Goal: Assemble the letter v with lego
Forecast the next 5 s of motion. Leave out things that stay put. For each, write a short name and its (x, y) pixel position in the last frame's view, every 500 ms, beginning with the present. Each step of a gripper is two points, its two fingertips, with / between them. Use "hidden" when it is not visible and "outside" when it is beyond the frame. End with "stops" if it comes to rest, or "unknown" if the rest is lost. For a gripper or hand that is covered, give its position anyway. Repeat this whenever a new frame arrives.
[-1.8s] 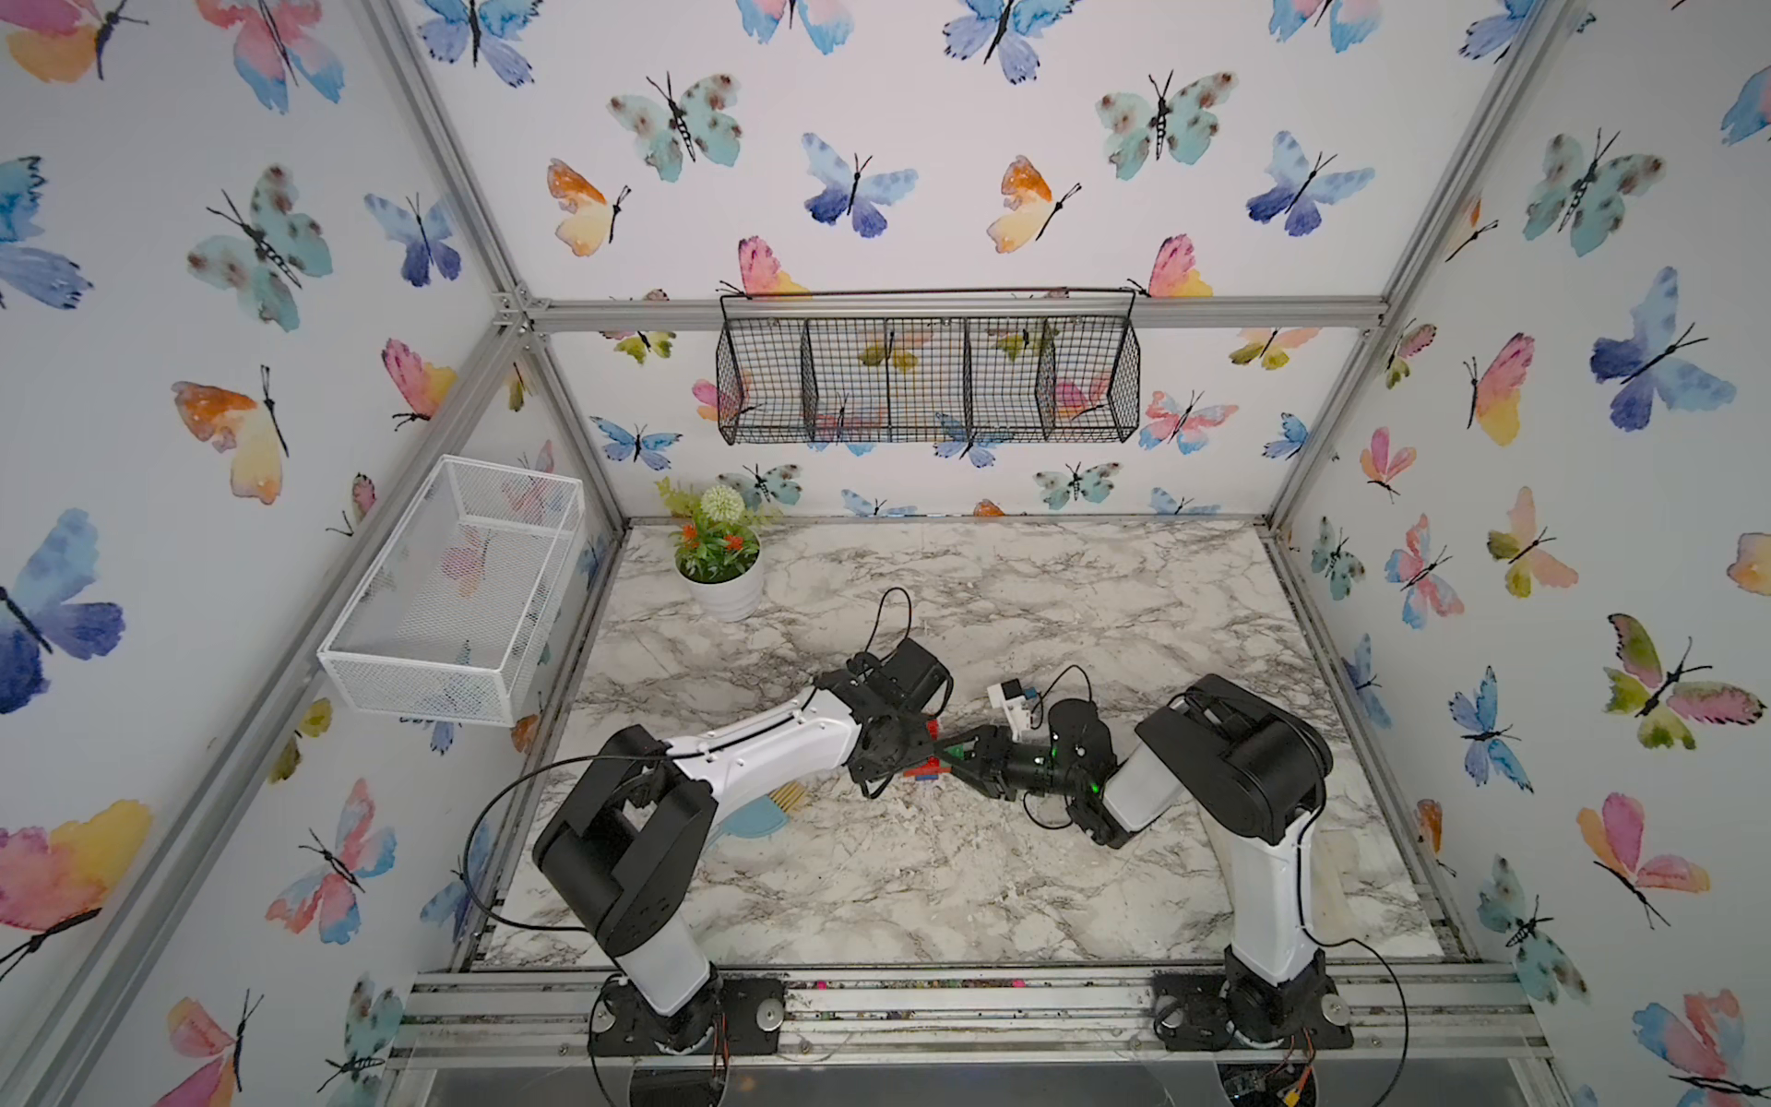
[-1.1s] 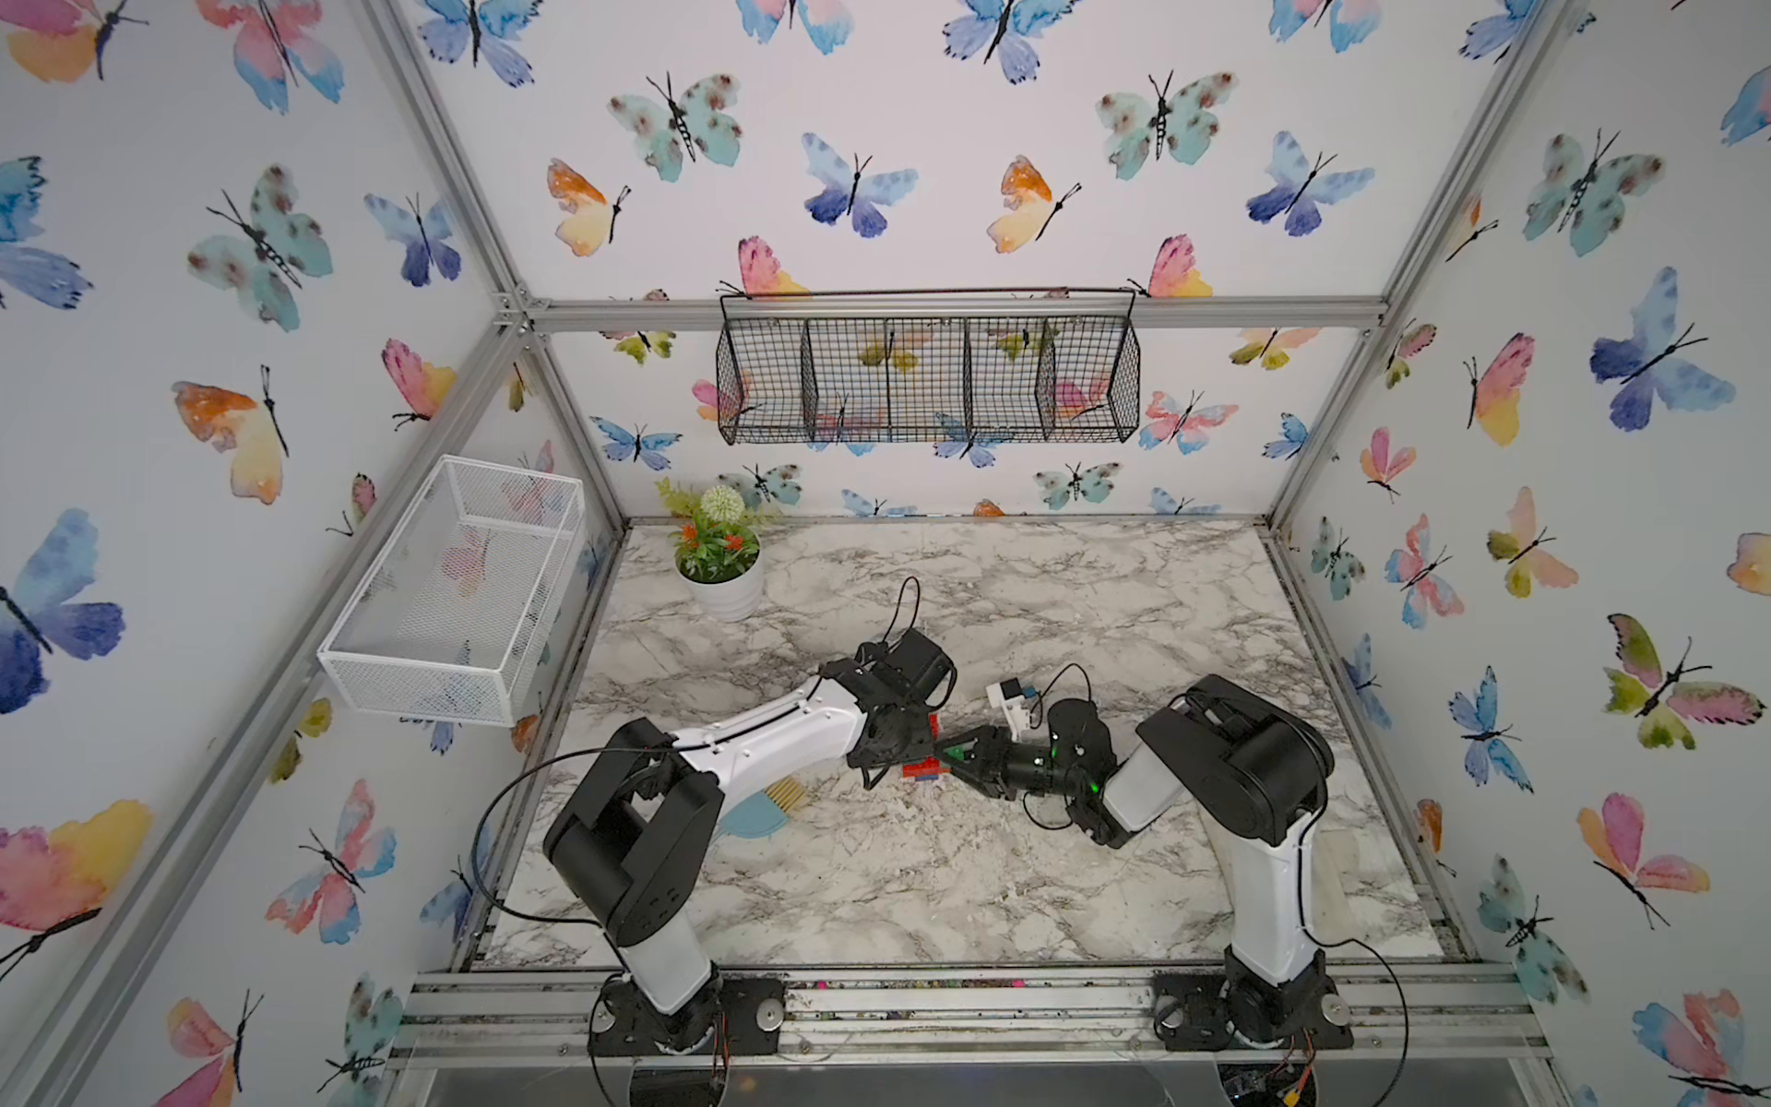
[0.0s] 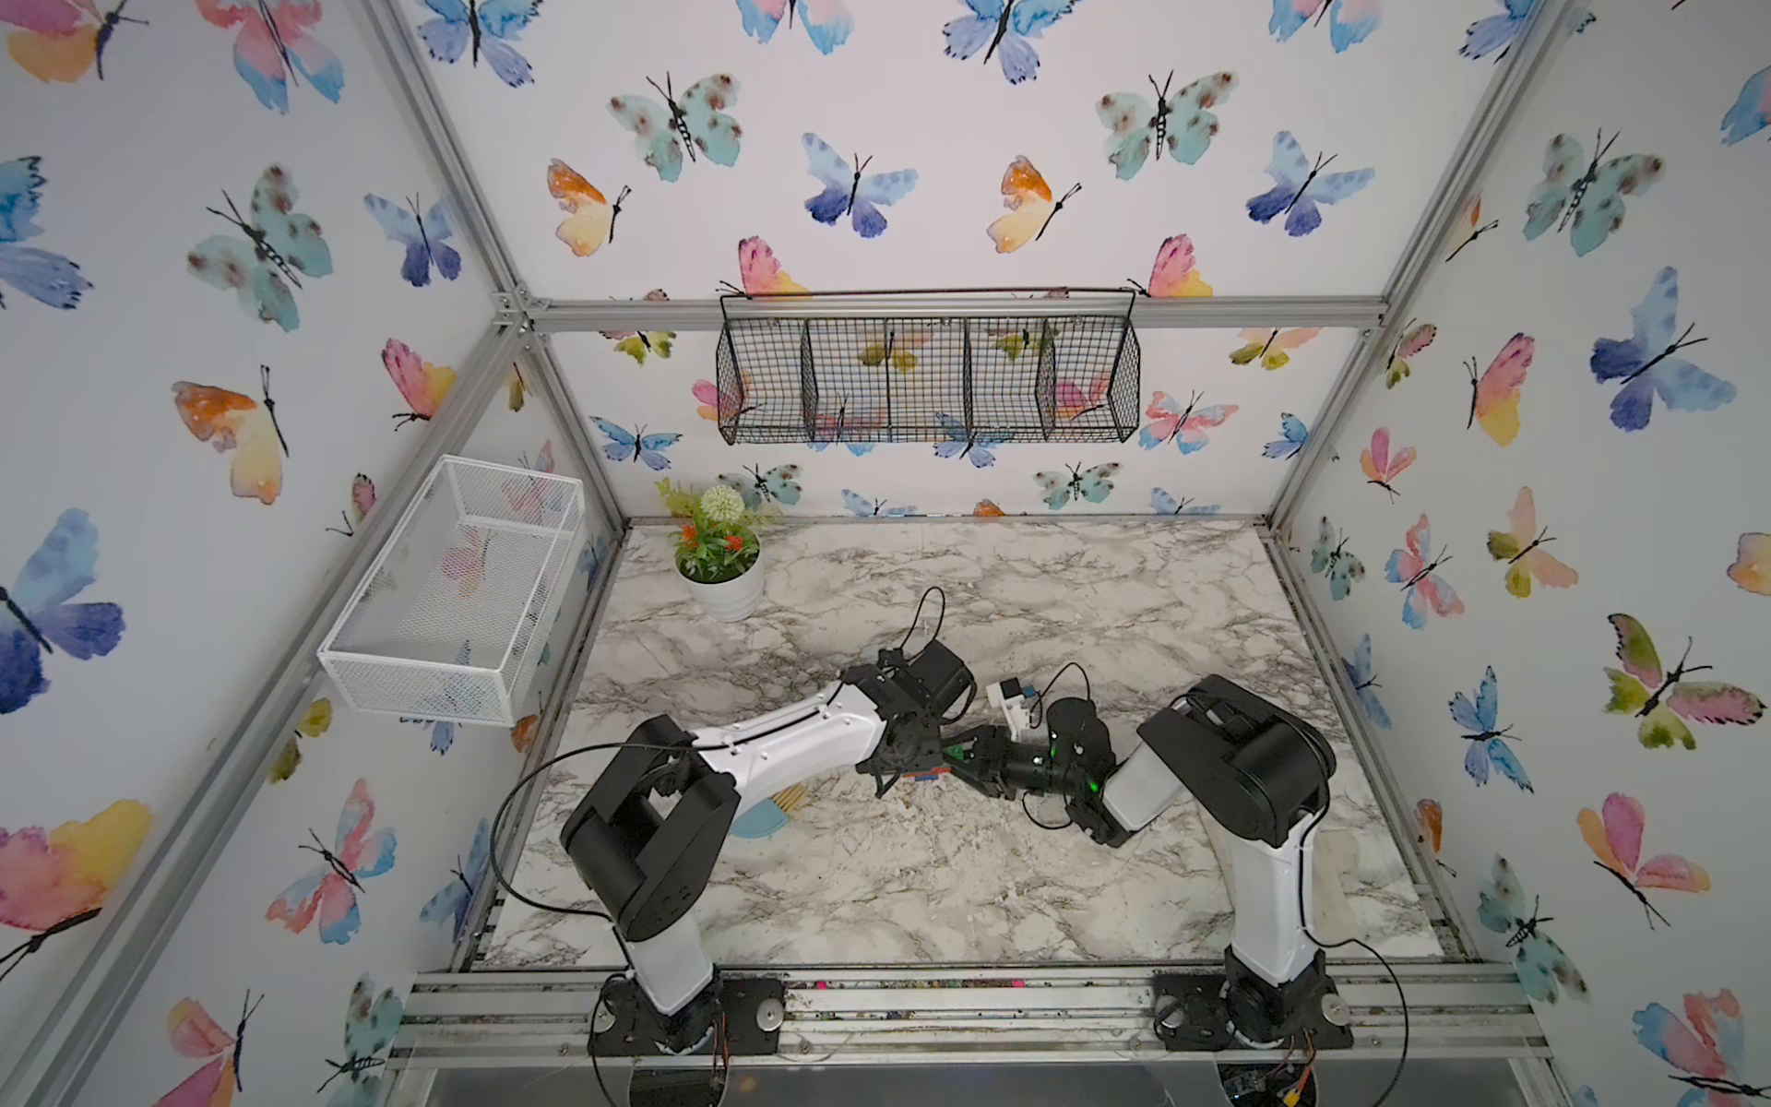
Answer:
left gripper: (896, 761)/(919, 756) (894, 764)/(919, 761) (895, 763)/(920, 760) (896, 761)/(921, 759) (896, 761)/(921, 758) (896, 761)/(921, 758) (895, 761)/(920, 758) (894, 761)/(919, 758) (891, 767)/(927, 761) (902, 764)/(910, 731) (877, 797)/(902, 756)

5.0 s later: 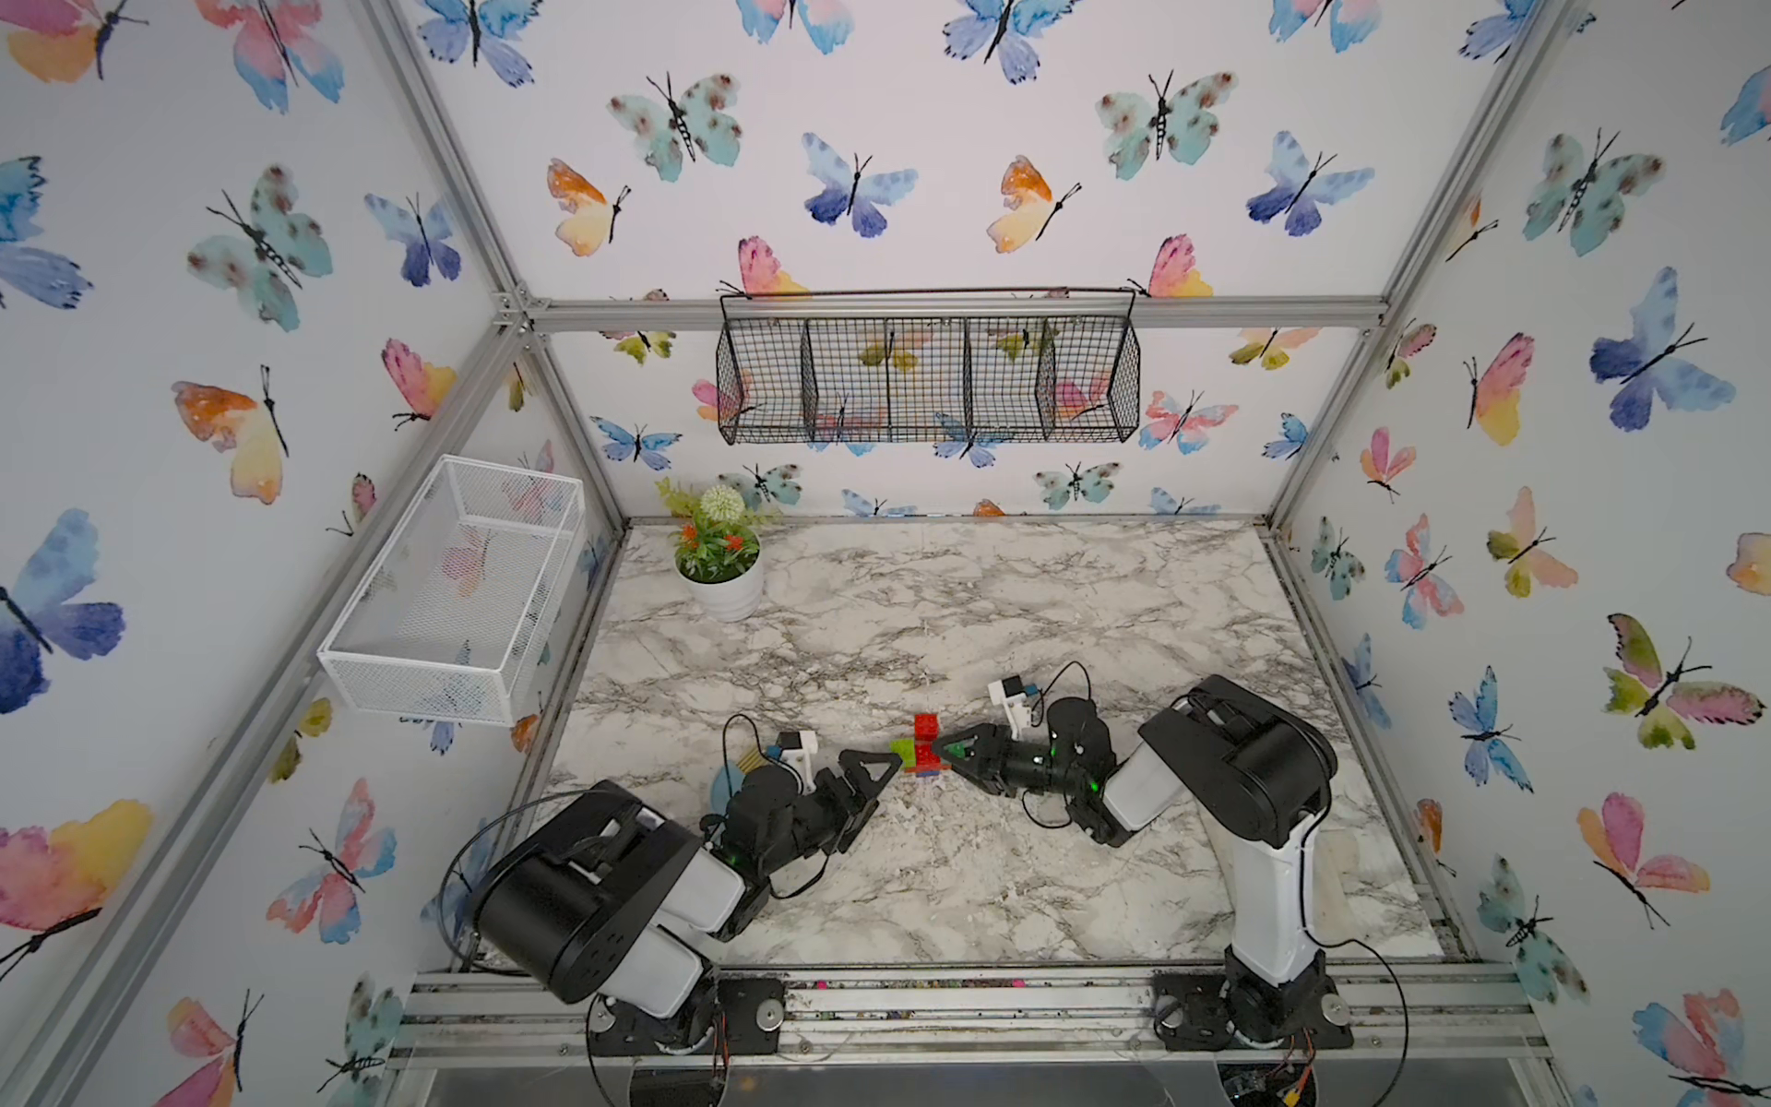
left gripper: (877, 797)/(902, 756) (899, 792)/(912, 752) (907, 780)/(916, 743) (912, 773)/(916, 742) (913, 769)/(916, 741) (913, 767)/(916, 740) (913, 769)/(918, 733) (896, 756)/(906, 717) (873, 737)/(889, 698) (866, 742)/(879, 706) (858, 747)/(870, 711)

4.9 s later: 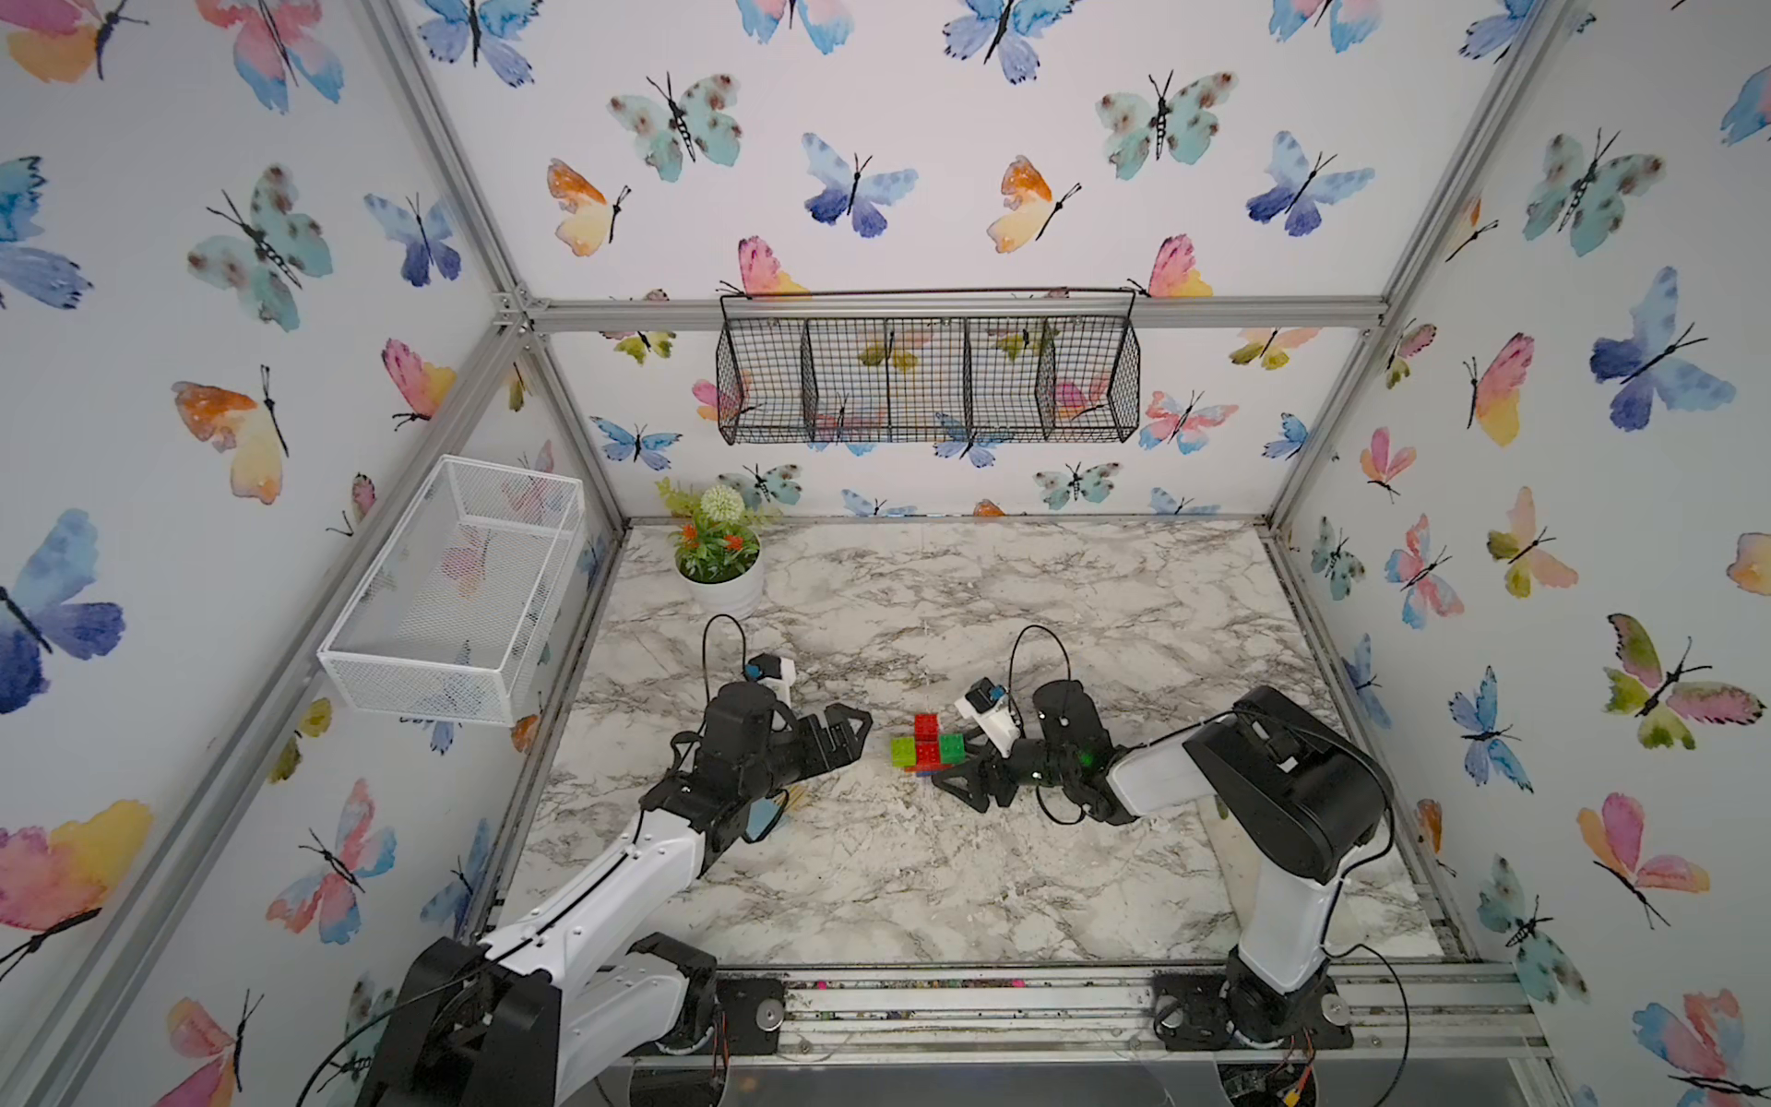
long red lego brick: (927, 753) (927, 748) (923, 745) (921, 751) (924, 799) (909, 795) (908, 792) (908, 792) (908, 787) stops
dark green lego brick: (949, 747) (949, 745) (947, 751) (946, 759) (952, 796) (936, 805) (933, 803) (933, 803) (934, 789) (939, 772) (941, 765)
blue lego brick: hidden hidden hidden (921, 772) (920, 810) (898, 803) (894, 800) (894, 800) (897, 796) (908, 794) (915, 794)
right gripper: (963, 742)/(930, 778) (950, 731)/(921, 769) (942, 732)/(917, 763) (939, 739)/(920, 765) (934, 780)/(923, 802) (930, 775)/(916, 797) (928, 767)/(914, 788) (935, 783)/(919, 810) (940, 777)/(925, 803) (946, 761)/(934, 783) (967, 737)/(956, 759)

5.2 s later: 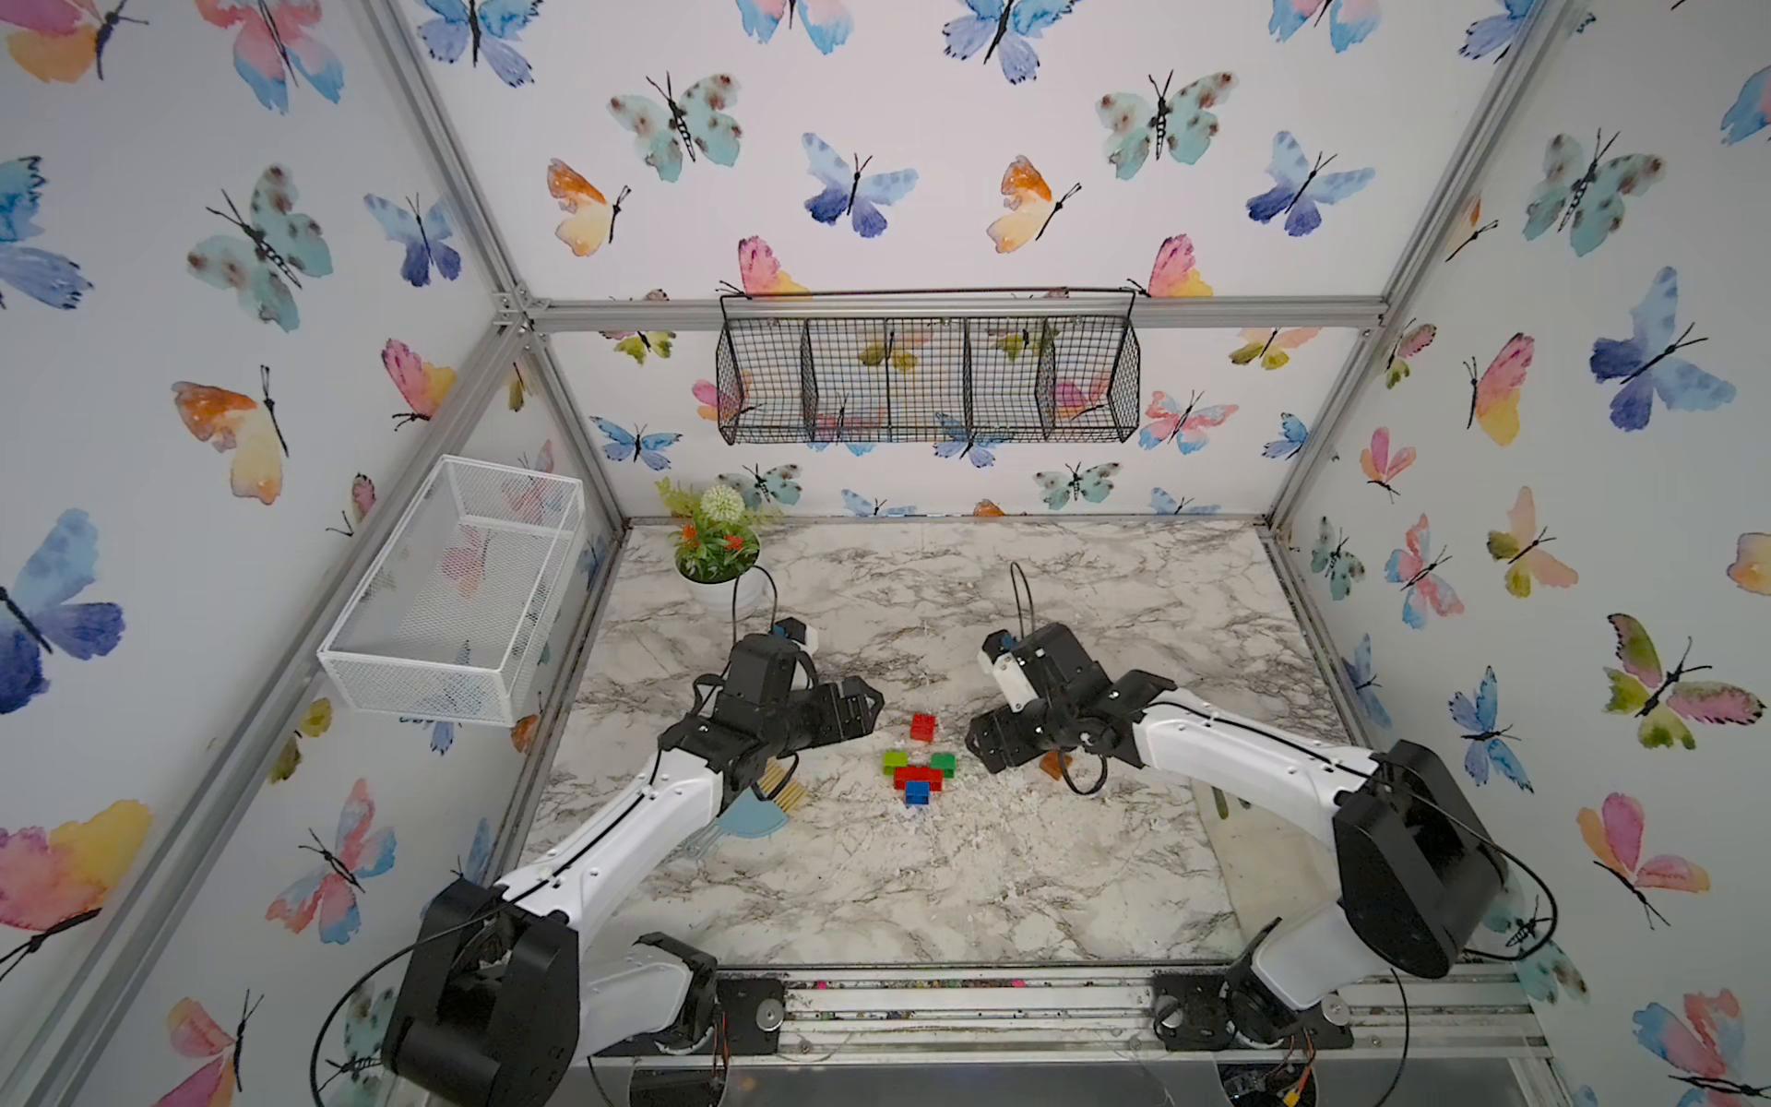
small red lego brick: (924, 725) (924, 725) (922, 726) (902, 726) (861, 721) (850, 717) (850, 717) (850, 717) hidden hidden hidden
orange lego brick: (1052, 764) hidden hidden hidden hidden hidden hidden (974, 700) (967, 716) (957, 712) (938, 714)
left gripper: (872, 728)/(883, 695) (911, 719)/(933, 697) (910, 729)/(949, 726) (891, 729)/(919, 726) (850, 726)/(877, 721) (841, 714)/(877, 709) (863, 708)/(896, 696) (896, 706)/(917, 683) (922, 715)/(952, 692) (948, 731)/(972, 709) (932, 729)/(954, 709)
right gripper: (980, 725)/(969, 747) (1035, 731)/(1037, 776) (1041, 737)/(1042, 774) (1032, 737)/(1035, 764) (997, 730)/(1002, 755) (990, 732)/(998, 757) (987, 719)/(988, 744) (981, 694)/(969, 719) (971, 700)/(961, 730) stops

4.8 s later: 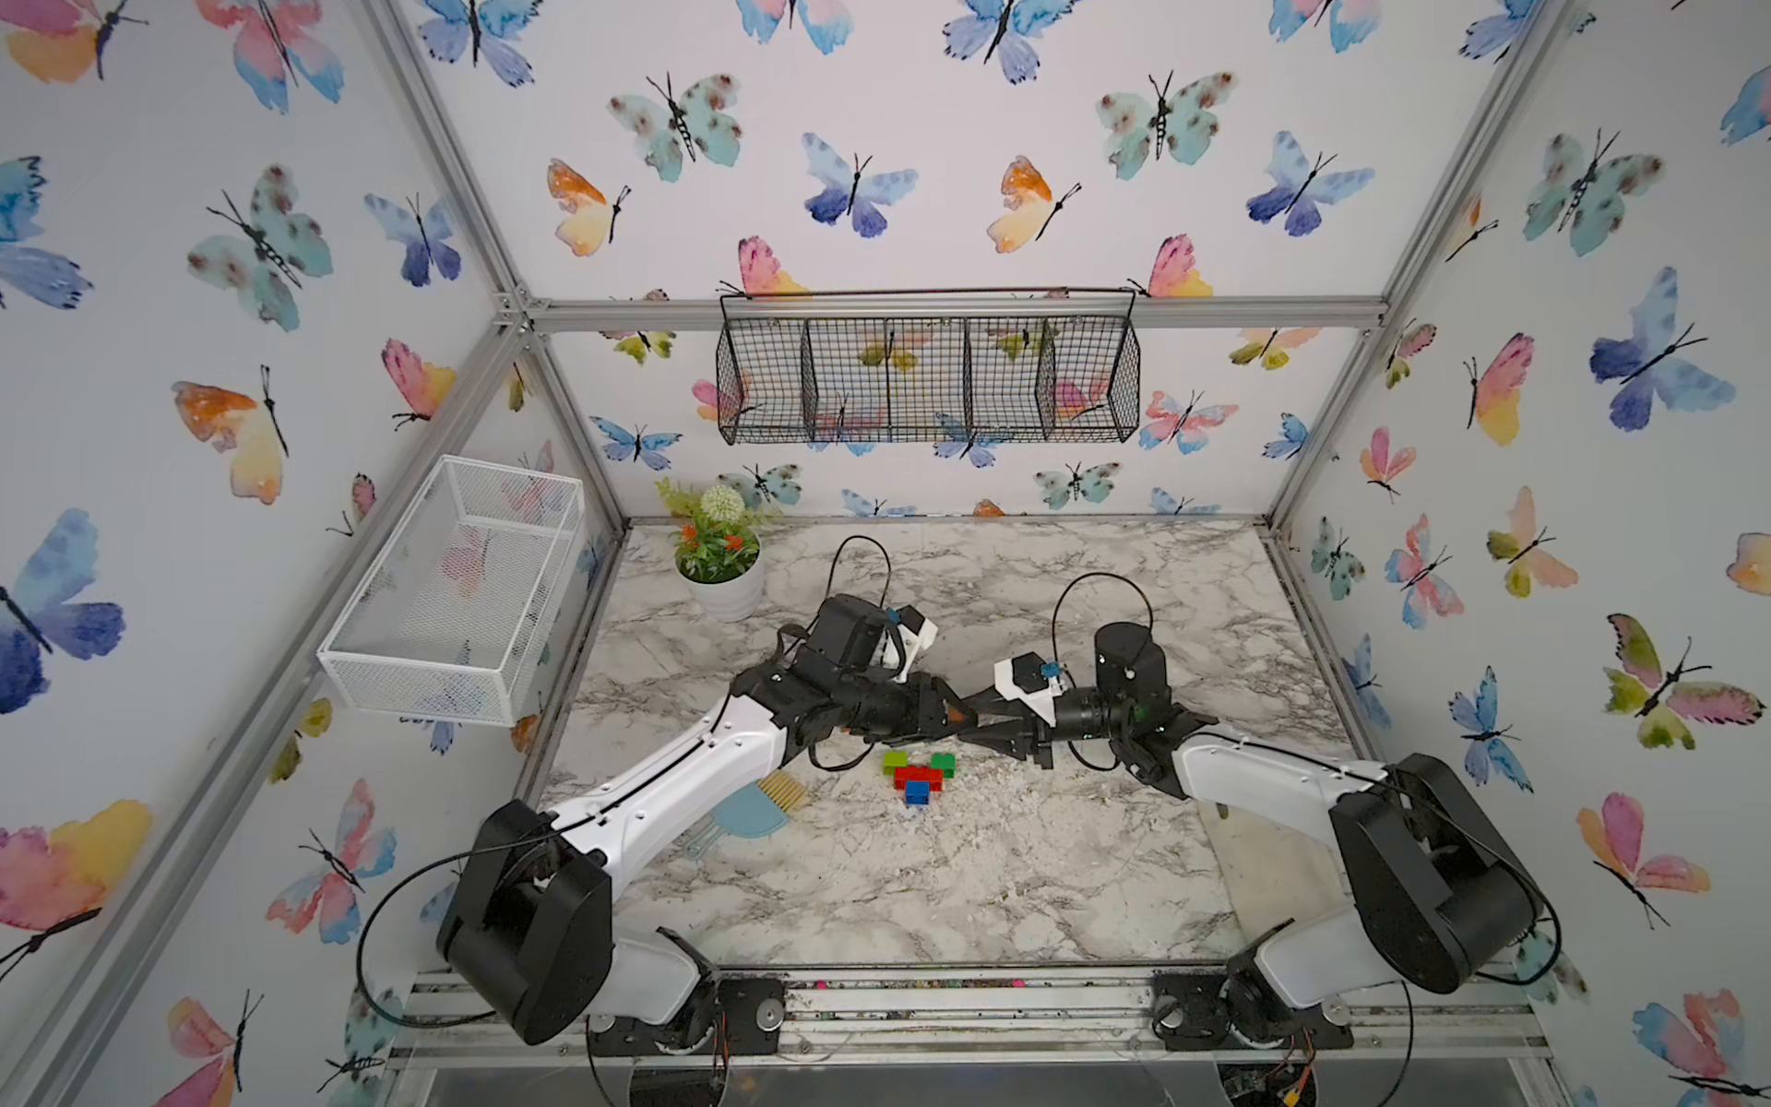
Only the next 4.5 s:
orange lego brick: (957, 714) (899, 714) hidden hidden hidden (841, 747) (840, 747) (839, 747) (852, 747) (935, 747)
left gripper: (952, 731)/(974, 711) (893, 726)/(913, 704) (850, 742)/(869, 722) (842, 756)/(861, 735) (841, 761)/(880, 727) (772, 747)/(799, 715) (749, 744)/(774, 714) (735, 744)/(760, 714) (748, 750)/(772, 721) (834, 778)/(855, 753)
right gripper: (963, 700)/(955, 731) (961, 678)/(952, 733) (996, 682)/(974, 733) (1011, 691)/(984, 736) (1013, 697)/(985, 739) (924, 702)/(899, 739) (885, 714)/(863, 745) (856, 726)/(836, 753) (861, 734)/(845, 756) (944, 735)/(931, 758)

